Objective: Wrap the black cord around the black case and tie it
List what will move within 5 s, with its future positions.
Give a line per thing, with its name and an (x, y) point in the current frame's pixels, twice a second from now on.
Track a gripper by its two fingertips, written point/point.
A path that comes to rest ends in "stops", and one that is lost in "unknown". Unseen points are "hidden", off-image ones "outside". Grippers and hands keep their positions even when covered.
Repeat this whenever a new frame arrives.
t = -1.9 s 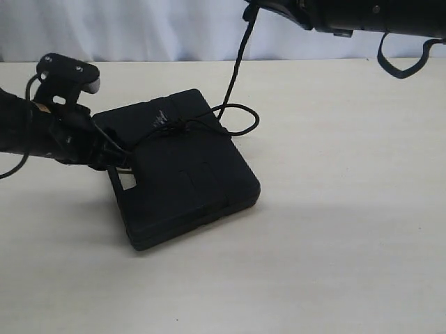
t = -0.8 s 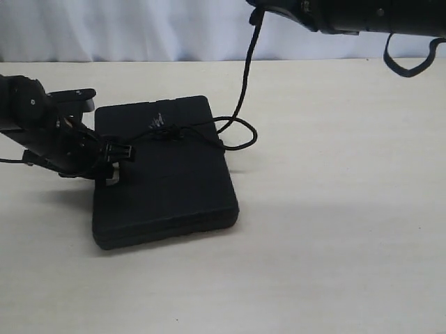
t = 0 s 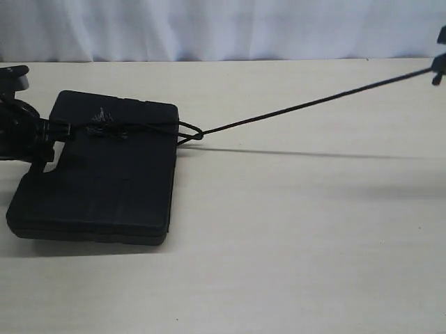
black plastic case: (100, 168) (102, 170) (83, 154) (94, 157) (105, 161) (115, 162) (122, 158) (122, 161) (133, 161) (151, 157) (155, 157)
black cord: (224, 127) (227, 143) (210, 127) (223, 136) (235, 145) (244, 145) (247, 129) (247, 124) (249, 122) (257, 117) (261, 118)
robot's left gripper: (41, 158)/(52, 157) (44, 159)/(54, 158) (23, 147)/(34, 146) (45, 140)/(56, 140) (61, 143)/(72, 144) (61, 143)/(72, 144) (62, 144)/(73, 145) (66, 154)/(76, 154) (68, 157)/(78, 155) (112, 132)/(133, 129) (114, 126)/(116, 126)
robot's right gripper: (438, 68)/(441, 70) (439, 149)/(441, 150) outside (324, 105)/(342, 98) (222, 155)/(229, 137) (218, 152)/(222, 143) (226, 135)/(227, 133) (276, 126)/(277, 124) (298, 131)/(300, 129) (320, 95)/(325, 92) (346, 118)/(371, 106)

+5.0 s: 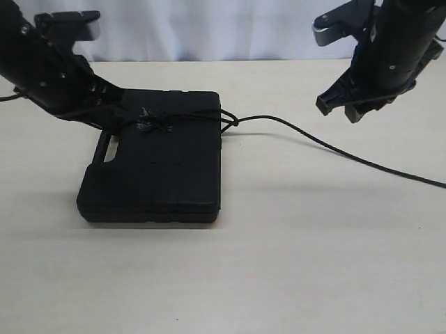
robot's left gripper: (114, 126)/(116, 126) outside outside outside outside outside stops
robot's right gripper: (346, 118)/(371, 106) (388, 94)/(421, 85) (385, 90)/(419, 72) (377, 136)/(408, 119) (397, 226)/(427, 208) outside outside outside stops

